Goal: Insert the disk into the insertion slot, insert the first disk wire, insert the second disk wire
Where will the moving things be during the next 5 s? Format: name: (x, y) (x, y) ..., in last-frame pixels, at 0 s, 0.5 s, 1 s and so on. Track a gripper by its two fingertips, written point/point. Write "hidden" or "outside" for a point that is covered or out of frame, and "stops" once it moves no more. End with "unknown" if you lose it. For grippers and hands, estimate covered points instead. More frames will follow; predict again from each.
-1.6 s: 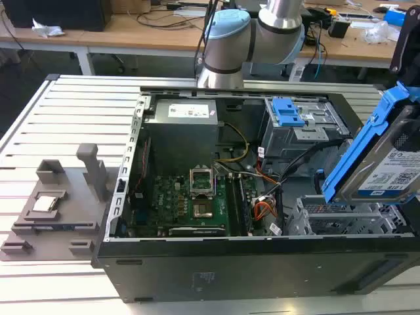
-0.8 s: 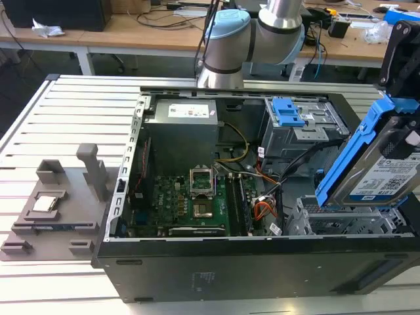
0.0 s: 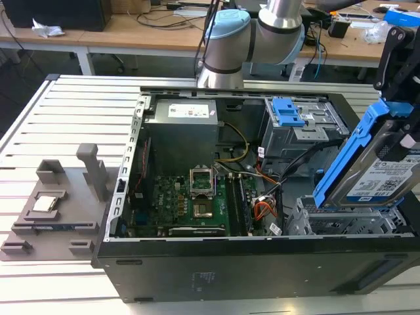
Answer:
hard disk in blue caddy: (383, 158) (380, 161) (377, 165) (375, 167) (373, 168) (370, 165) (369, 164) (367, 165) (365, 167) (363, 170) (361, 173)
gripper: (378, 134)/(390, 152) (374, 139)/(386, 156) (371, 143)/(383, 160) (369, 145)/(381, 163) (368, 147)/(379, 165) (364, 144)/(375, 161) (362, 142)/(372, 159) (360, 144)/(371, 161) (358, 146)/(368, 162) (356, 150)/(366, 166) (354, 152)/(364, 168)

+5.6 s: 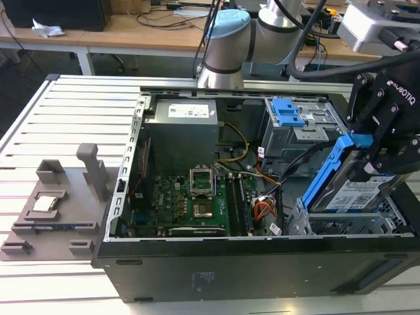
hard disk in blue caddy: (356, 179) (353, 183) (345, 196) (335, 215) stops
gripper: (351, 157)/(360, 173) (348, 162)/(357, 178) (347, 162)/(357, 179) (349, 166)/(354, 175) (352, 170)/(352, 171) (352, 170)/(352, 171) (363, 171)/(363, 171) (377, 170)/(377, 170) (386, 168)/(386, 169) (379, 164)/(379, 164) (375, 162)/(376, 163)

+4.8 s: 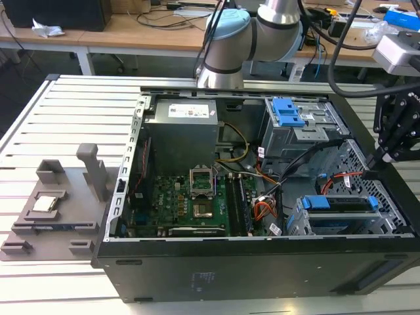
gripper: (377, 163)/(377, 163) (375, 162)/(376, 163) (375, 162)/(376, 163) (373, 159)/(379, 169) (371, 162)/(379, 171) (368, 163)/(376, 172) (367, 167)/(376, 176) (369, 167)/(378, 176) (372, 170)/(375, 173) (372, 170)/(375, 173) (375, 166)/(378, 169)

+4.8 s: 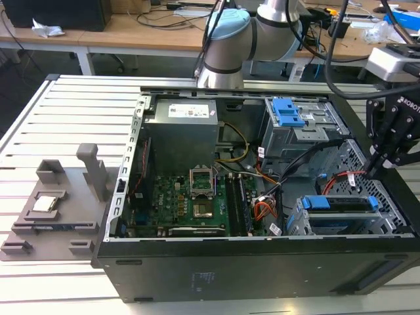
red power wire with black connector: (348, 175) (348, 174) (349, 173) (348, 174) (346, 176) (344, 179) (342, 182) (340, 185) stops
gripper: (375, 168)/(377, 171) (376, 165)/(379, 168) (375, 165)/(378, 168) (374, 165)/(376, 168) (372, 168)/(374, 171) (366, 173)/(369, 176) (363, 179)/(365, 182) (362, 184)/(364, 188) (361, 185)/(363, 189) (359, 187)/(361, 190) (358, 189)/(360, 193)

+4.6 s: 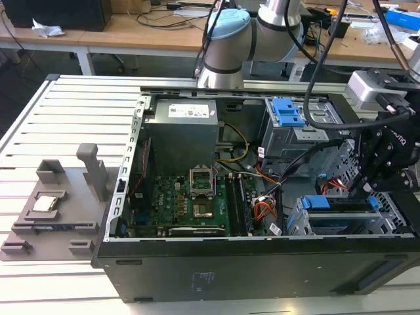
gripper: (359, 188)/(361, 191) (358, 189)/(360, 193) (357, 189)/(359, 193) (357, 191)/(359, 194) (356, 192)/(358, 196) (355, 191)/(359, 198) (358, 187)/(362, 195) (360, 183)/(365, 191) (363, 179)/(368, 187) (364, 178)/(369, 185) (368, 180)/(368, 180)

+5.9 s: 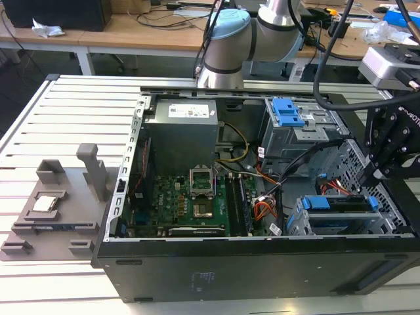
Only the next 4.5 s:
gripper: (369, 178)/(369, 179) (366, 175)/(371, 182) (349, 168)/(353, 175) (324, 166)/(327, 173) (321, 165)/(325, 171) (321, 168)/(325, 175) (320, 172)/(325, 179) (319, 176)/(323, 182) (322, 182)/(326, 188) (325, 184)/(330, 190)

